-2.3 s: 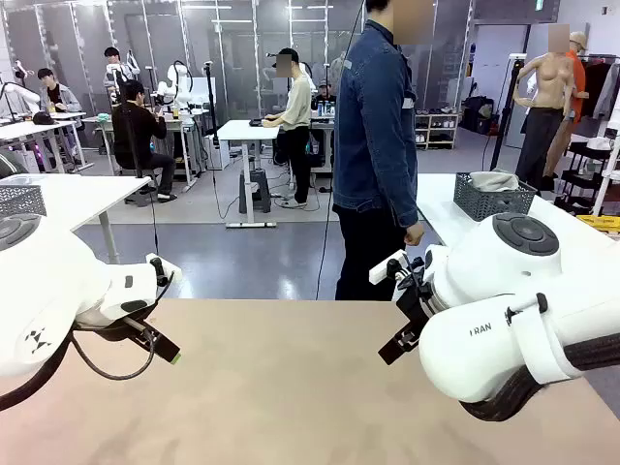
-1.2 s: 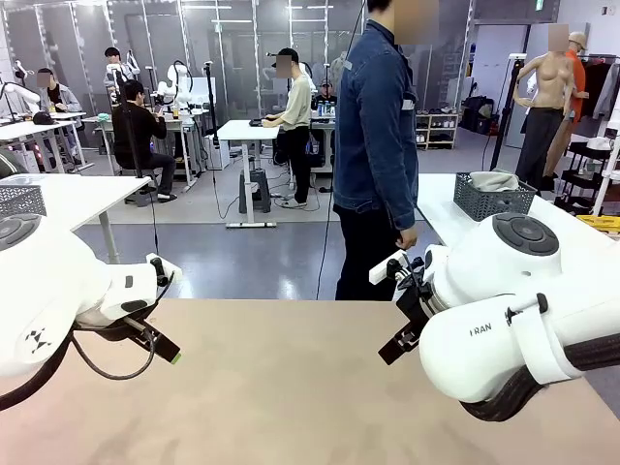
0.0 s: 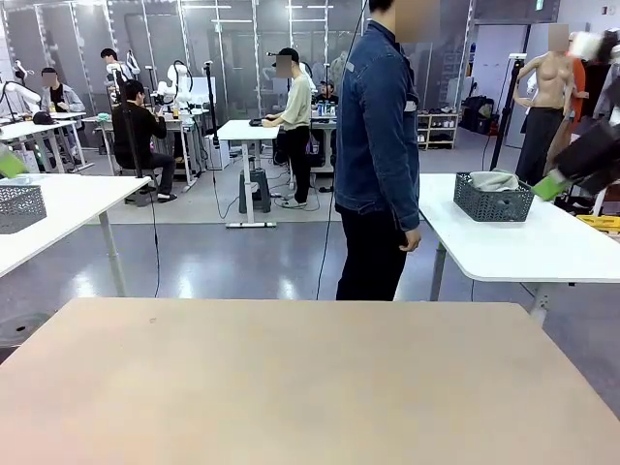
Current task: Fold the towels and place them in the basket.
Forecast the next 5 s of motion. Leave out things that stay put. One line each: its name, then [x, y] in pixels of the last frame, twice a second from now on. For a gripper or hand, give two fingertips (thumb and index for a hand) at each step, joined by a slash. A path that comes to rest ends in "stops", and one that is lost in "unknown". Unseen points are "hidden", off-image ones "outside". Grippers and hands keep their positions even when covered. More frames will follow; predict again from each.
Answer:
dark gray perforated basket: [494, 197] [494, 197] [494, 197] [493, 192] [490, 167] [489, 144] [495, 128] [494, 128] [482, 183] [504, 214] [550, 230]
green towel: hidden hidden hidden hidden hidden [473, 136] [449, 167] [441, 171] hidden hidden [441, 172]
off-white towel: [494, 182] [494, 182] [494, 182] [494, 182] hidden hidden [475, 176] [481, 184] stops
hand on the left: [416, 246]/[407, 251] [450, 223]/[446, 230] [485, 200]/[485, 209] [511, 178]/[515, 188] [503, 155]/[508, 164] [498, 134]/[503, 141] [503, 120]/[508, 127] [502, 121]/[507, 130] [488, 170]/[491, 181] [434, 219]/[433, 229] [355, 267]/[347, 274]
hand on the right: outside outside outside [452, 151]/[457, 158] outside outside [467, 116]/[472, 116] [471, 108]/[477, 112] outside outside [518, 202]/[527, 204]
robot's left gripper: [26, 180]/outside outside outside stops
robot's right gripper: [577, 194]/[535, 196] outside outside stops

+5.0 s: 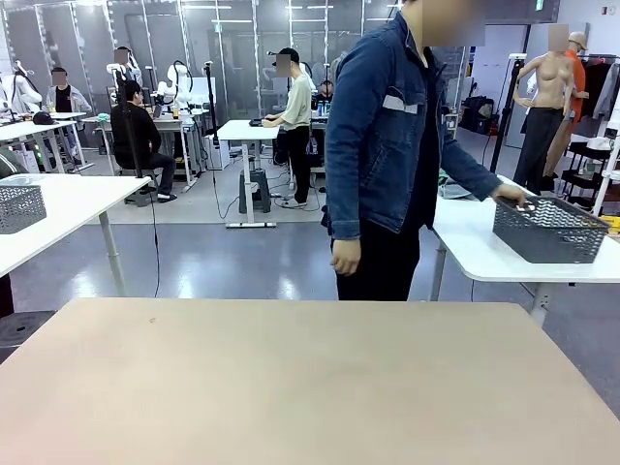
light blue towel: [461, 186] [461, 186] [461, 186] [461, 185] [466, 160] [445, 170] [424, 186] [422, 187] [369, 213] [308, 220] [282, 303]
dark gray perforated basket: [550, 230] [558, 231] [564, 232] stops
hand on the left: [355, 267]/[347, 274] [381, 265]/[371, 271] [409, 259]/[397, 265] [420, 255]/[409, 262] [458, 195]/[456, 204] [455, 171]/[457, 181] [447, 169]/[448, 179] [426, 160]/[425, 170] [335, 179]/[332, 187] [237, 166]/[238, 178] [203, 229]/[203, 250]
hand on the right: [518, 202]/[527, 204] [481, 192]/[490, 193] [452, 181]/[462, 180] [457, 174]/[465, 171] [457, 122]/[463, 119] [442, 120]/[447, 118] [430, 140]/[436, 139] [440, 141]/[445, 144] [411, 164]/[412, 171] [381, 158]/[380, 171] [368, 232]/[368, 248]

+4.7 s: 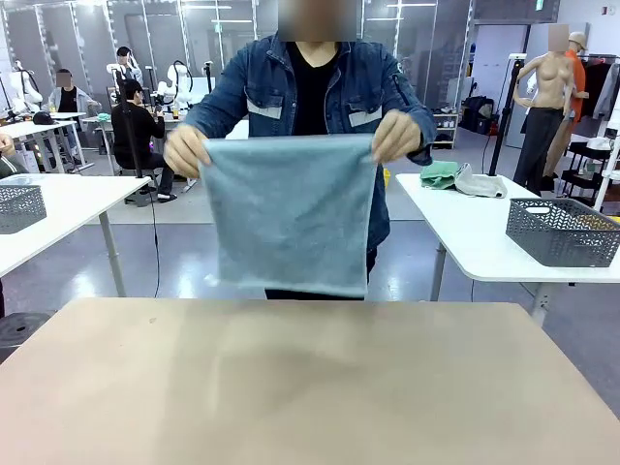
light blue towel: [291, 213] [276, 362] [271, 385] stops
green towel: [441, 172] [441, 172] [441, 172] [441, 172] [441, 172] [441, 172] [441, 172] [441, 172] [441, 159] [444, 127] [444, 156]
hand on the left: [204, 146]/[208, 162] [203, 284]/[200, 309] [209, 330]/[199, 341] [218, 323]/[207, 330] [229, 300]/[222, 309] [270, 295]/[263, 304] [321, 276]/[314, 283] [378, 241]/[369, 249] [394, 229]/[386, 237] [443, 188]/[444, 197] [449, 148]/[450, 156]
hand on the right: [377, 143]/[375, 159] [362, 290]/[363, 308] [352, 324]/[355, 339] [356, 302]/[363, 311] [374, 250]/[380, 257] [367, 228]/[370, 236] [397, 197]/[401, 204] [420, 170]/[429, 166] [426, 150]/[433, 144] [445, 93]/[450, 85] [441, 125]/[448, 120]
robot's left gripper: outside outside outside outside outside outside outside [14, 345]/[38, 300] [36, 383]/[58, 334] [38, 386]/[64, 335] [108, 417]/[136, 366]
robot's right gripper: outside outside outside outside outside outside [581, 212]/[553, 228] [458, 313]/[455, 360] [429, 334]/[430, 383] [422, 339]/[426, 390] [372, 378]/[379, 431]

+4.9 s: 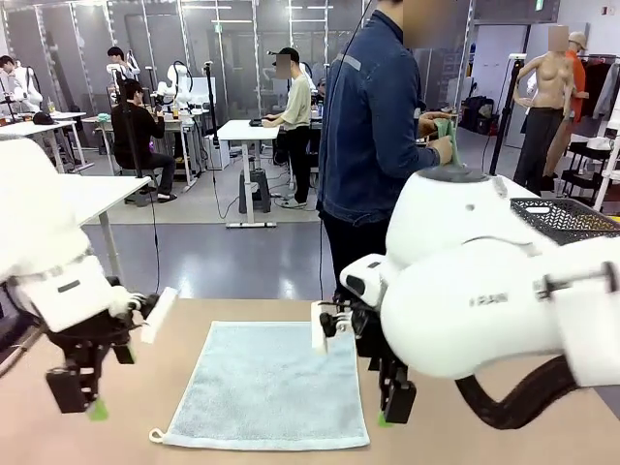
light blue towel: [272, 382] [272, 382] [272, 382] [272, 382] [272, 382] [272, 382] [270, 387] [270, 391] stops
green towel: [447, 149] [435, 182] [447, 177] [478, 176] [467, 198] [450, 210] [451, 209] hidden hidden hidden [448, 178]
hand on the left: [449, 141]/[450, 149] [450, 175]/[450, 184] [474, 151]/[476, 159] [486, 144]/[488, 153] [456, 178]/[453, 188] [461, 196]/[456, 207] [482, 201]/[477, 211] outside outside outside outside
hand on the right: [442, 123]/[449, 117] [438, 134]/[444, 131] [452, 134]/[459, 132] [454, 137]/[460, 136] outside outside outside outside outside outside [445, 169]/[452, 170]
robot's left gripper: [96, 414]/[125, 362] [142, 431]/[164, 383] [151, 450]/[170, 403] outside/[168, 420] outside/[173, 429] outside/[171, 448] [171, 452]/[172, 449] [173, 452]/[175, 448] [173, 442]/[175, 439] [158, 425]/[159, 421] [174, 380]/[175, 376]
robot's right gripper: [379, 371]/[385, 424] [355, 398]/[364, 450] [353, 406]/[363, 457] [356, 416]/outside [355, 419]/outside [357, 424]/outside [354, 428]/[358, 459] [355, 437]/[355, 443] [359, 436]/[360, 439] [355, 410]/[355, 412] [350, 380]/[350, 382]

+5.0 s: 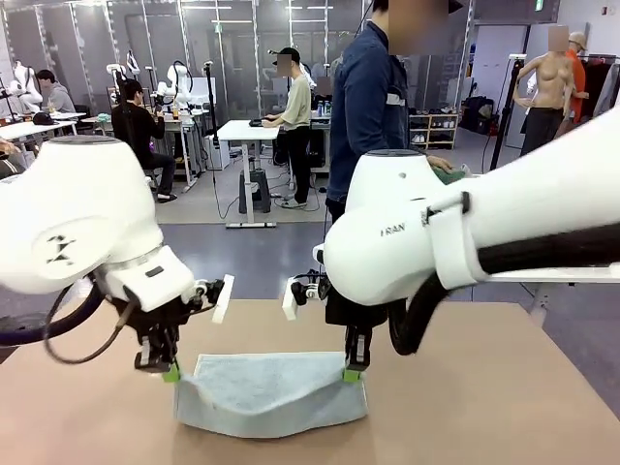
light blue towel: [271, 395] [275, 387] [281, 384] stops
hand on the right: [445, 169]/[452, 170] outside [436, 184]/[443, 183] outside outside outside outside outside outside outside outside
robot's left gripper: [174, 380]/[175, 376] [192, 357]/[193, 355] [200, 354]/[200, 352] [196, 361]/[195, 354] [202, 359]/[195, 331] [190, 349]/[181, 318] [144, 385]/[128, 354] [86, 401]/[62, 368] [83, 391]/[58, 359] outside outside
robot's right gripper: [350, 380]/[350, 382] [351, 361]/[351, 362] [361, 360]/[361, 361] [357, 351]/[356, 360] [355, 330]/[353, 359] [360, 317]/[353, 349] [392, 352]/[360, 378] [390, 363]/[349, 377] [392, 368]/[350, 378] [391, 376]/[346, 375] [390, 384]/[346, 381]

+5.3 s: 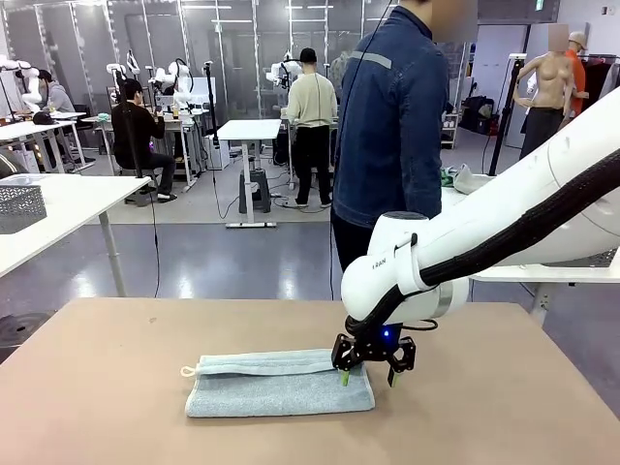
light blue towel: [281, 384] [281, 384] [281, 384] [281, 384] [280, 384] [290, 382] [300, 380] [306, 378] [300, 373] [290, 380] [288, 382]
blue-gray towel: [449, 172] [449, 172] [449, 172] [445, 142] [434, 163] hidden hidden hidden hidden [465, 214] [465, 214]
hand on the left: outside outside outside [452, 139]/[454, 147] [459, 150]/[458, 159] [464, 156]/[465, 165] [469, 136]/[473, 142] [476, 102]/[481, 108] outside outside outside
hand on the right: outside outside [449, 166]/[454, 168] [452, 121]/[458, 116] [435, 129]/[441, 128] [431, 141]/[438, 141] outside outside outside outside outside
robot's right gripper: [390, 386]/[346, 383] [390, 393]/[346, 391] [369, 390]/[364, 390] [370, 388]/[360, 388] [362, 388]/[361, 388] [359, 375]/[358, 375] [379, 347]/[378, 347] [365, 325]/[364, 326] [339, 304]/[338, 305] [292, 326]/[291, 326] [268, 349]/[266, 350]

